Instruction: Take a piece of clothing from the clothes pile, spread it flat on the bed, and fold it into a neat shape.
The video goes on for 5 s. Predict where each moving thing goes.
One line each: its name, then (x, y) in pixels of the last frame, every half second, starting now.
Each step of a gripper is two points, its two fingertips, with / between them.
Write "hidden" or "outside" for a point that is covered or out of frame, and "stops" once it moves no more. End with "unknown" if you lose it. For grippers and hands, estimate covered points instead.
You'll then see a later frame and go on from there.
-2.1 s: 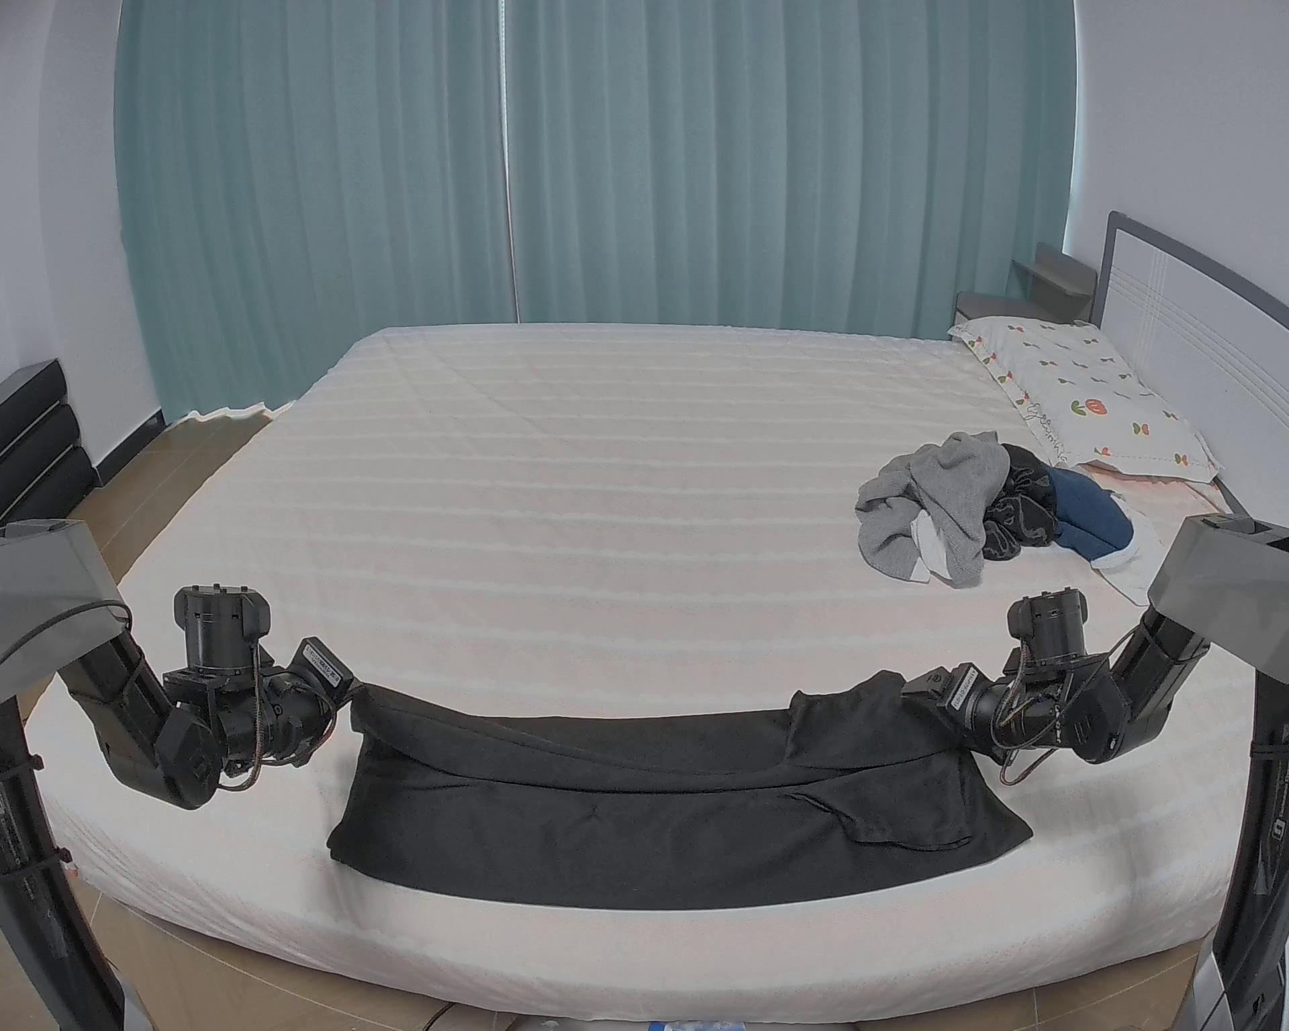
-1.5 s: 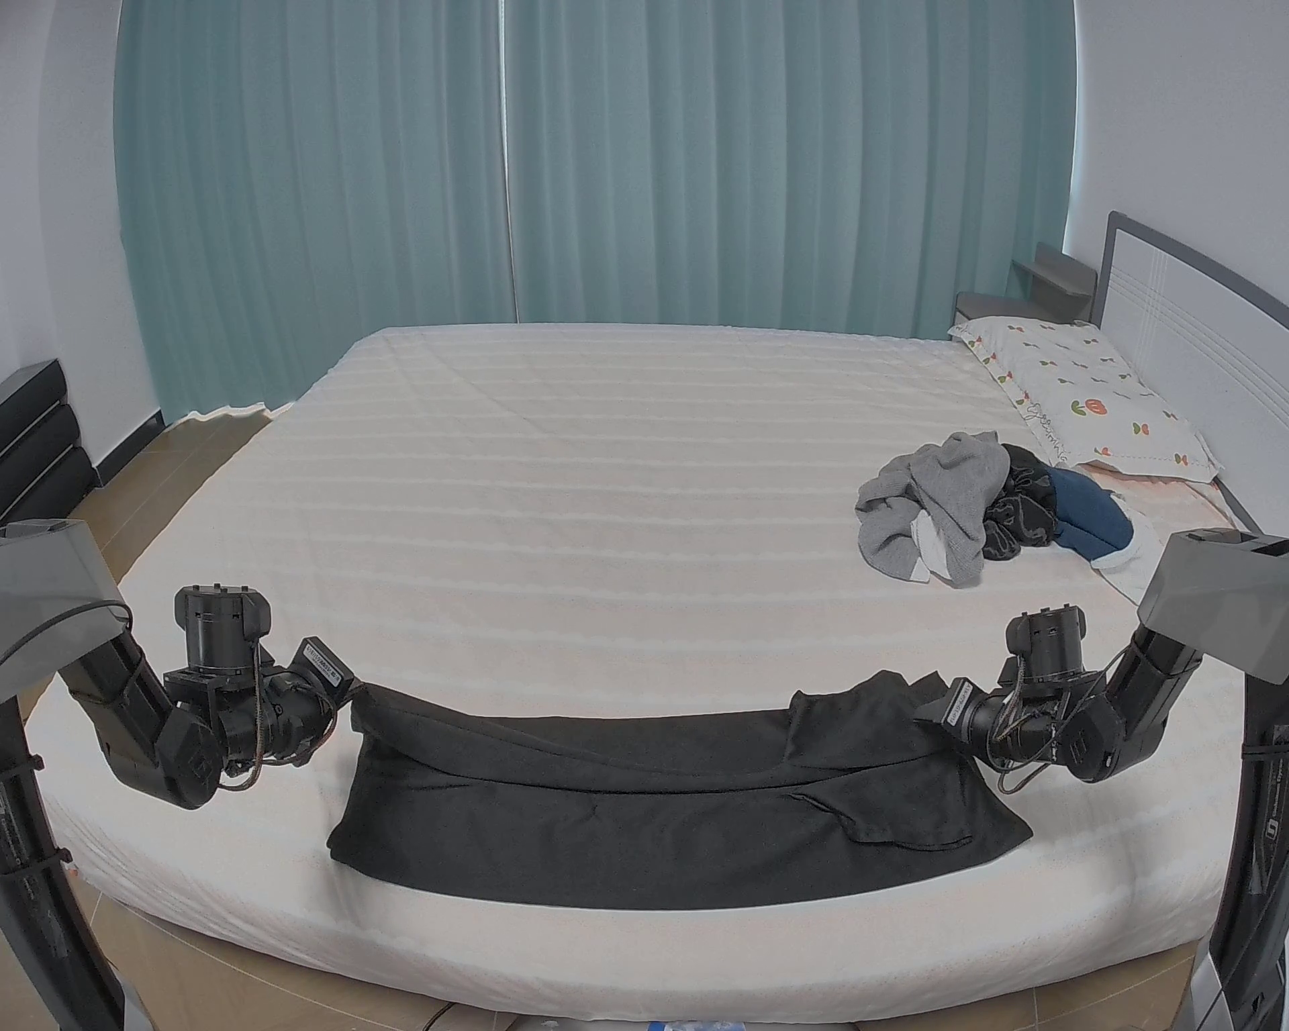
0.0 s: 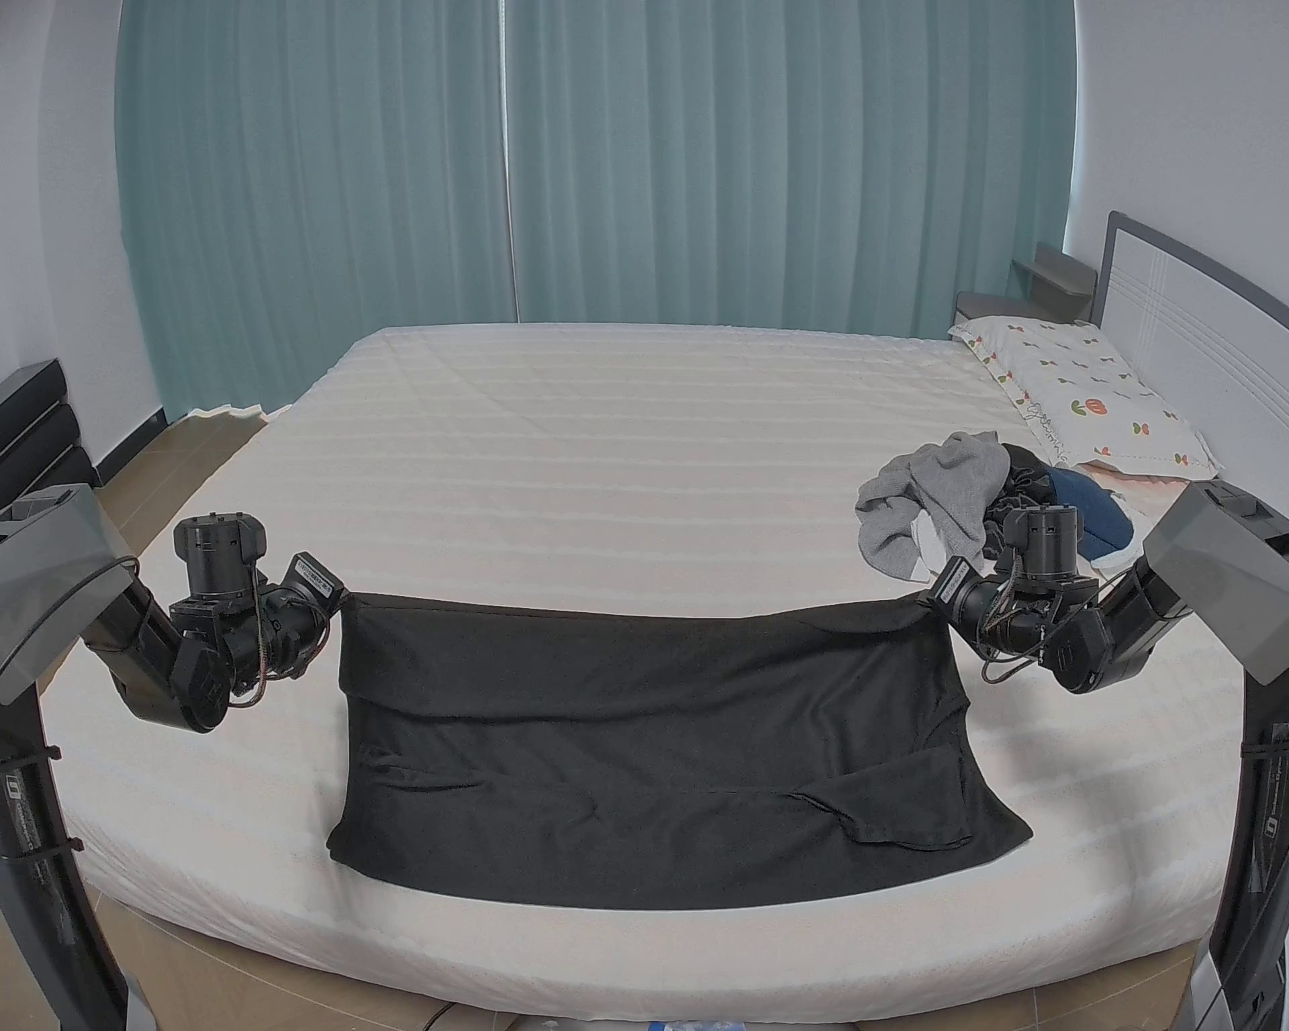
black shirt: (673, 753) (675, 762) (678, 777) (682, 791) stops
robot's left gripper: (342, 598)/(344, 594) (340, 600)/(341, 596) (344, 673)/(347, 669) (352, 732)/(355, 729) (345, 763)/(378, 735) (333, 739)/(383, 680) (349, 713)/(399, 658) (366, 695)/(368, 692) (364, 694)/(367, 690) (334, 737)/(382, 679) (335, 773)/(391, 726)
robot's right gripper: (930, 588)/(933, 591) (929, 581)/(932, 585) (936, 652)/(939, 656) (934, 708)/(938, 711) (925, 712)/(945, 727) (942, 658)/(986, 719) (967, 648)/(1002, 714) (987, 641)/(1019, 709) (984, 645)/(1016, 713) stops

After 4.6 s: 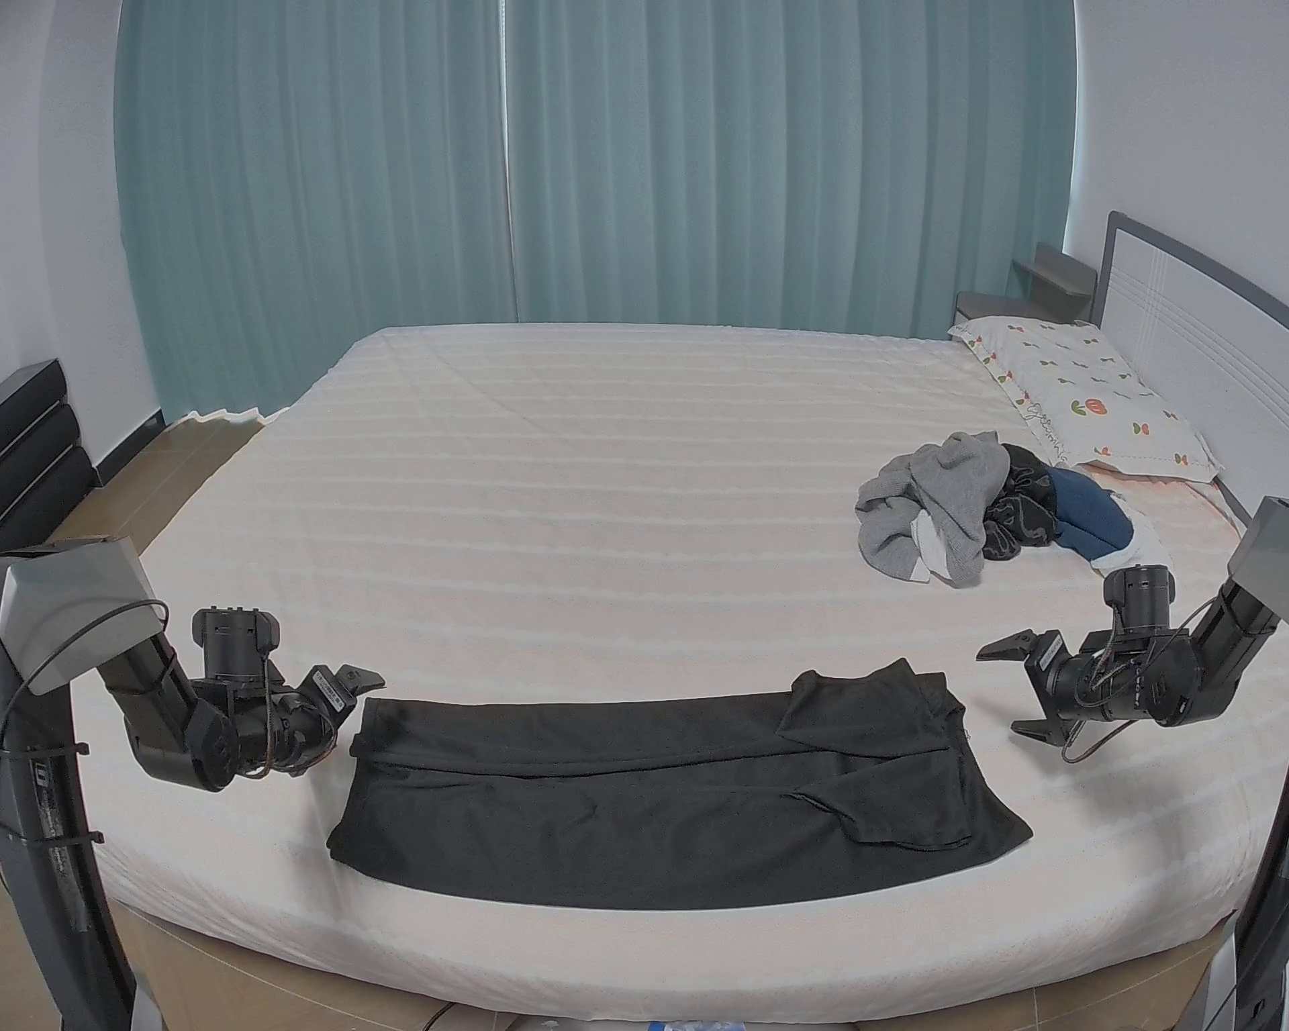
black shirt: (683, 791) (683, 791) (683, 791) (684, 777) (685, 757) stops
robot's left gripper: (337, 746)/(384, 688) (342, 785)/(397, 739) (343, 786)/(398, 740) (342, 780)/(397, 734) (341, 721)/(396, 676) (359, 718)/(423, 688) (362, 733)/(430, 711) (371, 727)/(439, 702) (364, 719)/(433, 693) (368, 726)/(436, 701) (396, 712)/(401, 710)

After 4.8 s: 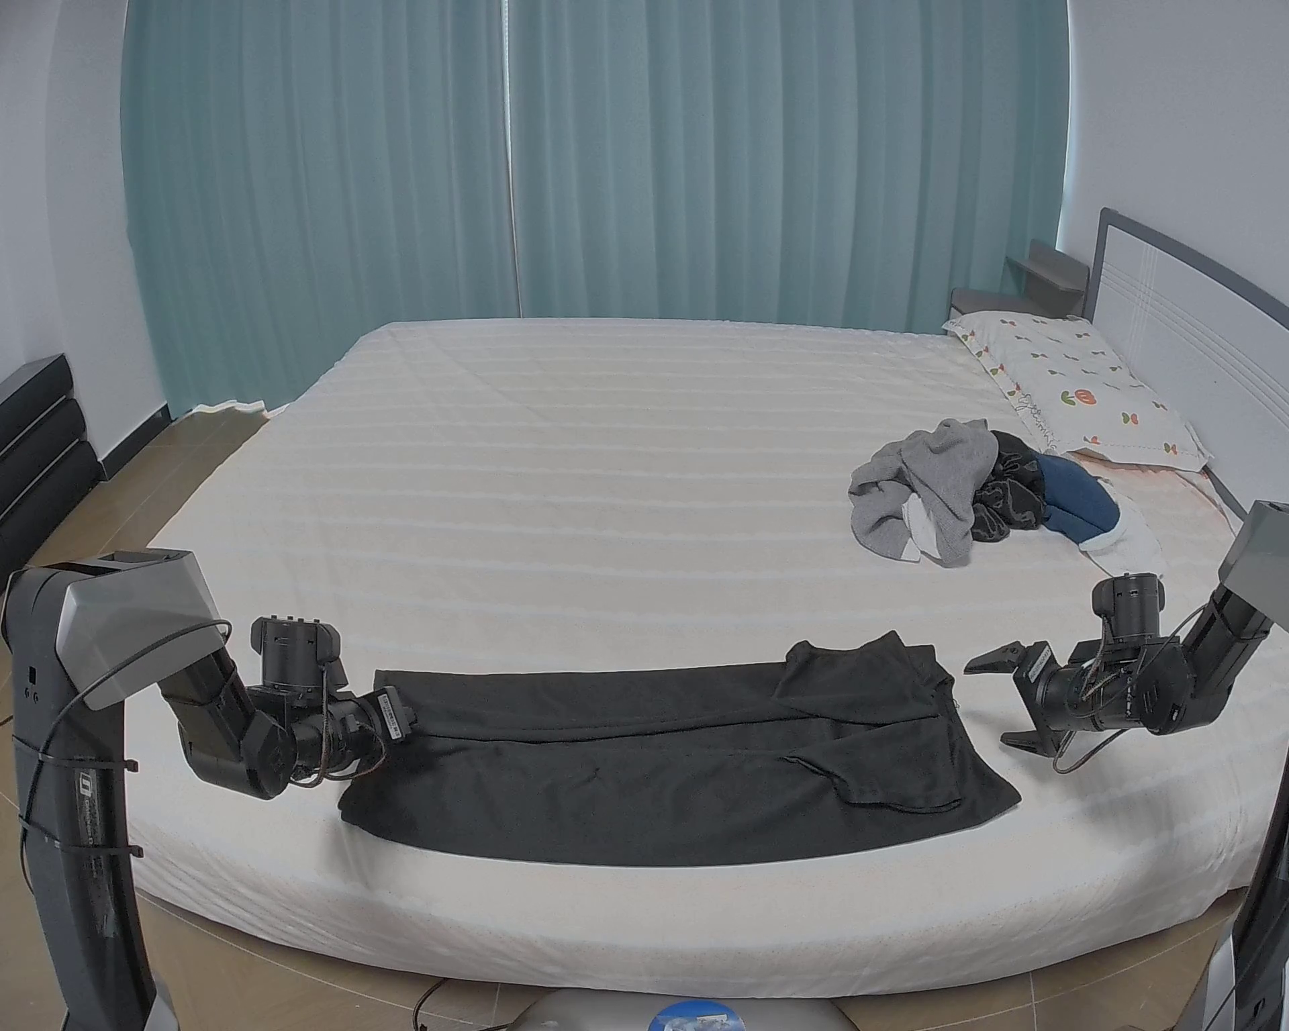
black shirt: (685, 757) (685, 757) (685, 752) (684, 729) (671, 723) (619, 725) (568, 726) (521, 726) (488, 731) (492, 739) (503, 736)
robot's left gripper: (396, 721)/(406, 717) (395, 708)/(400, 706) (395, 707)/(400, 705) (398, 685)/(403, 682) (416, 673)/(421, 670) (421, 664)/(426, 661) (471, 641)/(477, 637) (529, 623)/(535, 618) (543, 653)/(588, 619) (490, 677)/(565, 614) (445, 700)/(500, 620)
robot's right gripper: (971, 662)/(1005, 728) (971, 662)/(1005, 728) (971, 662)/(1005, 728) (971, 662)/(1005, 728) (971, 664)/(1005, 731) (964, 673)/(999, 739) (949, 688)/(987, 752) stops

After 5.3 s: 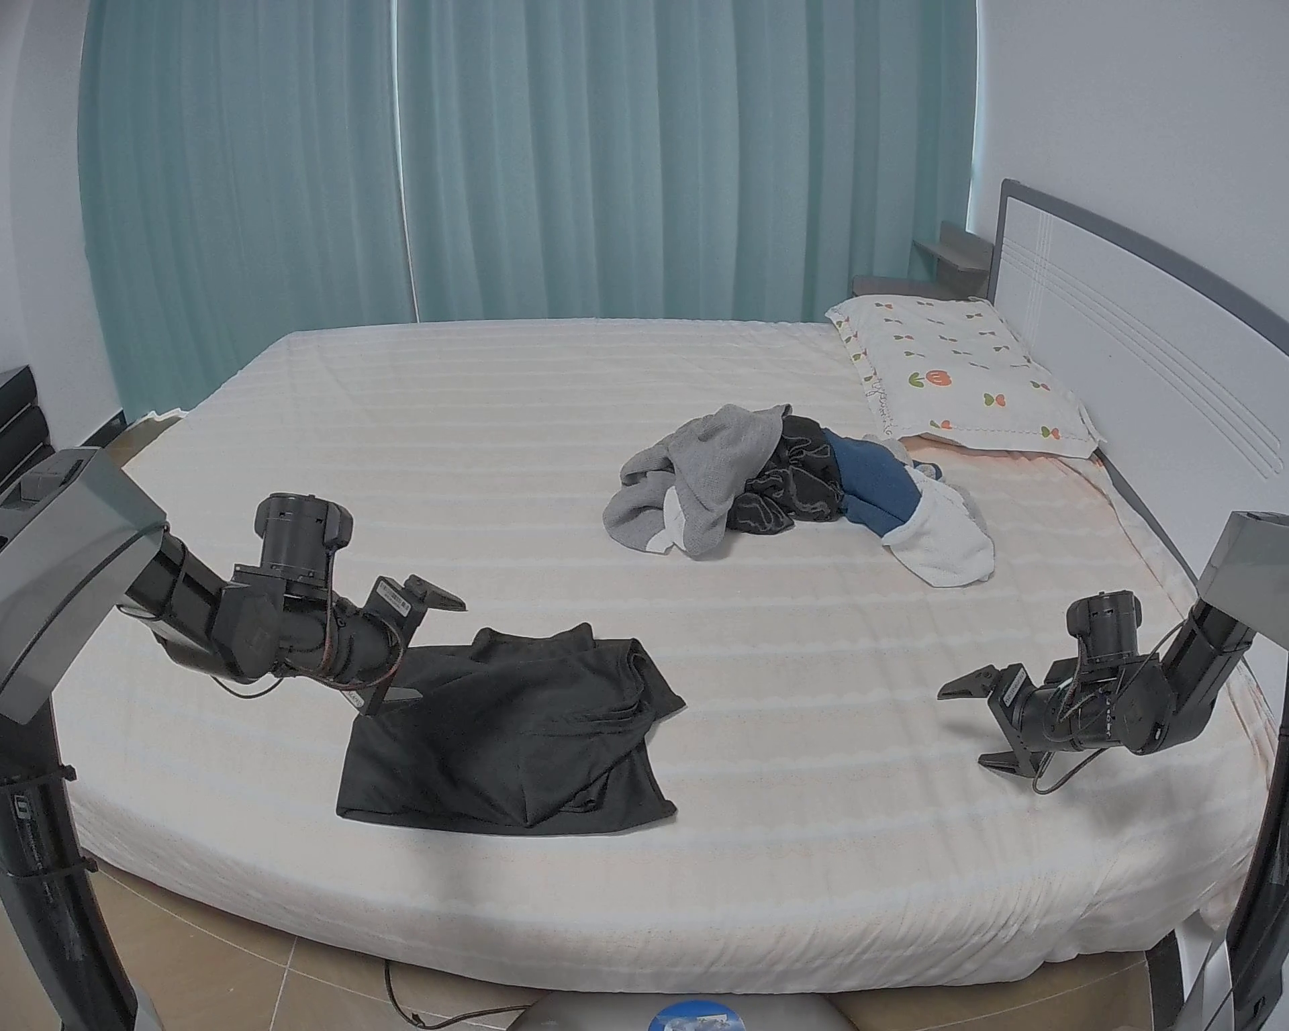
black shirt: (510, 735) (595, 735) (691, 737) (769, 738) (787, 741) (804, 744) (809, 745) (810, 745) (810, 752) (814, 774) (814, 775)
robot's right gripper: (939, 685)/(978, 748) (906, 687)/(955, 745) (827, 677)/(894, 726) (831, 698)/(913, 721) (851, 722)/(935, 736) (934, 750)/(1015, 744) (988, 749)/(1066, 734) (933, 647)/(999, 683) (879, 610)/(933, 663) (883, 613)/(936, 664) (906, 658)/(911, 662)

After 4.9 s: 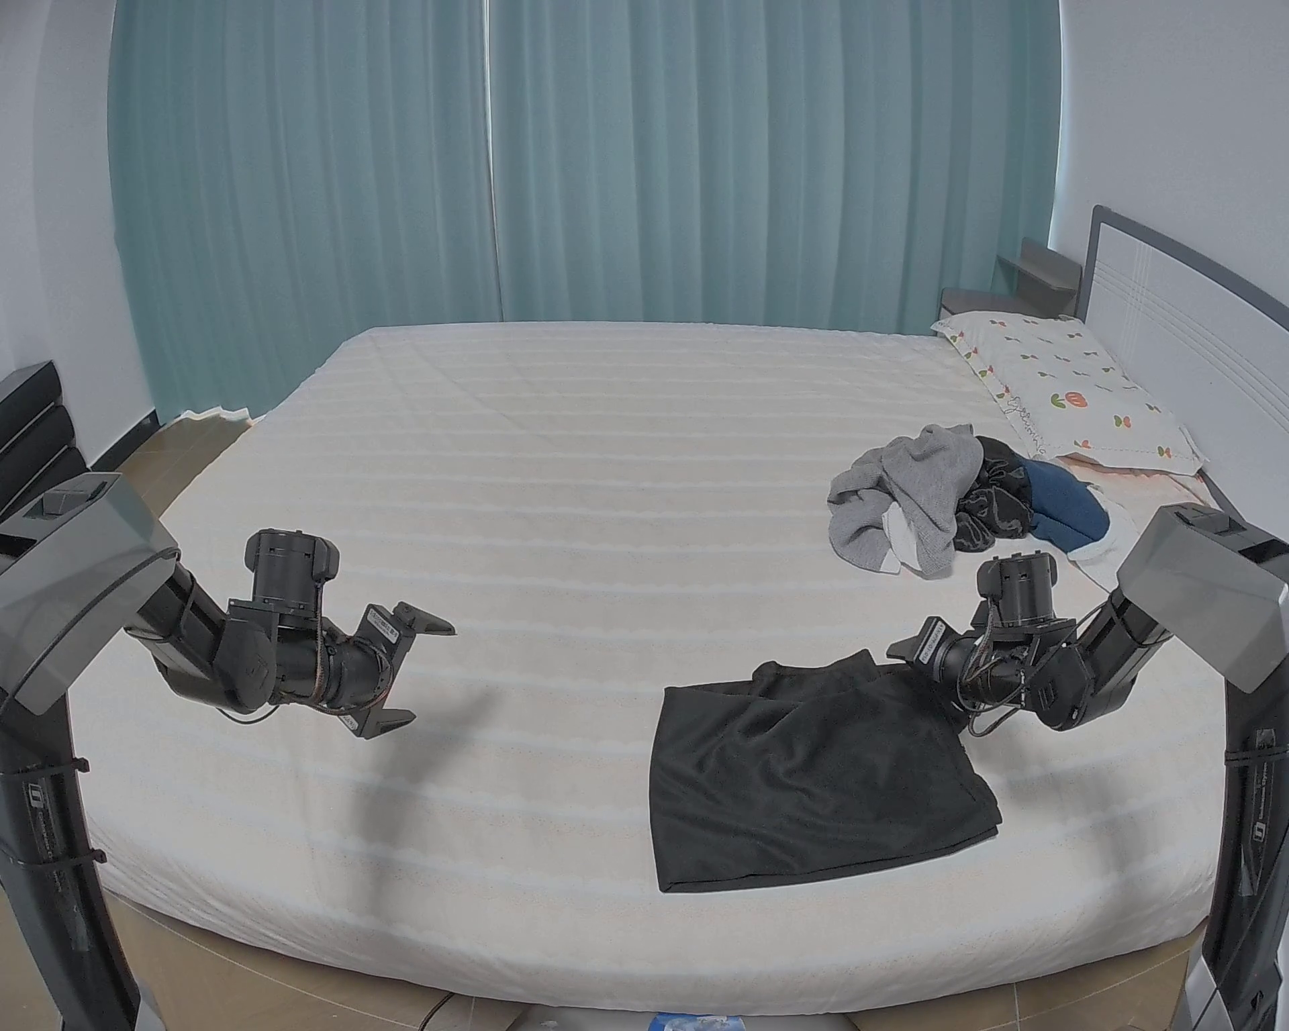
black shirt: (814, 775) (815, 774) (816, 775) (816, 772) (799, 762) (777, 751) (726, 758) (675, 764) stops
robot's left gripper: (414, 714)/(452, 633) (414, 715)/(452, 633) (414, 715)/(452, 633) (414, 716)/(452, 634) (418, 715)/(456, 634) (430, 716)/(468, 634) (445, 714)/(493, 637) (480, 695)/(544, 639) (517, 681)/(521, 678) (503, 682)/(507, 679) (501, 680)/(504, 676)
robot's right gripper: (898, 650)/(916, 664) (934, 648)/(937, 651) (938, 642)/(954, 657) (927, 613)/(975, 667) (924, 613)/(971, 668) (915, 621)/(963, 675) (890, 626)/(938, 684) (847, 636)/(898, 693) (811, 627)/(864, 681) (791, 610)/(839, 667) (777, 630)/(814, 669)

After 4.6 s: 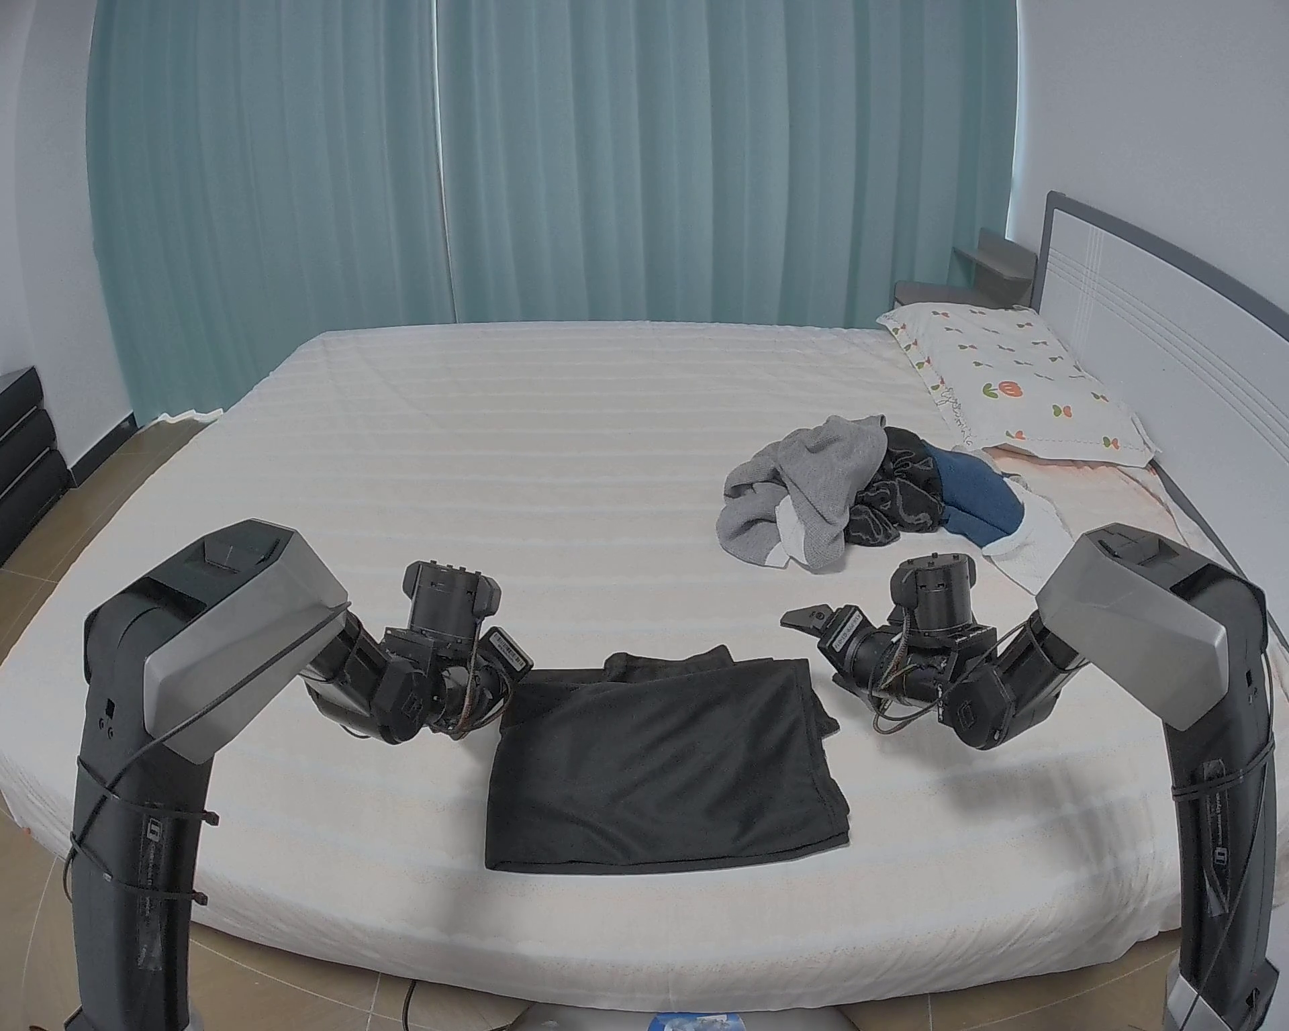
robot's left gripper: (503, 681)/(506, 678) (501, 680)/(504, 677) (497, 681)/(500, 678) (479, 699)/(519, 657) (469, 707)/(522, 641) stops
robot's right gripper: (787, 611)/(835, 667) (790, 643)/(807, 662) (821, 642)/(824, 645) (814, 640)/(829, 654) (812, 648)/(869, 695) (816, 741)/(873, 776) (828, 777)/(835, 781) (854, 785)/(857, 787) (846, 798)/(875, 809) (812, 677)/(866, 713) (790, 634)/(839, 677)

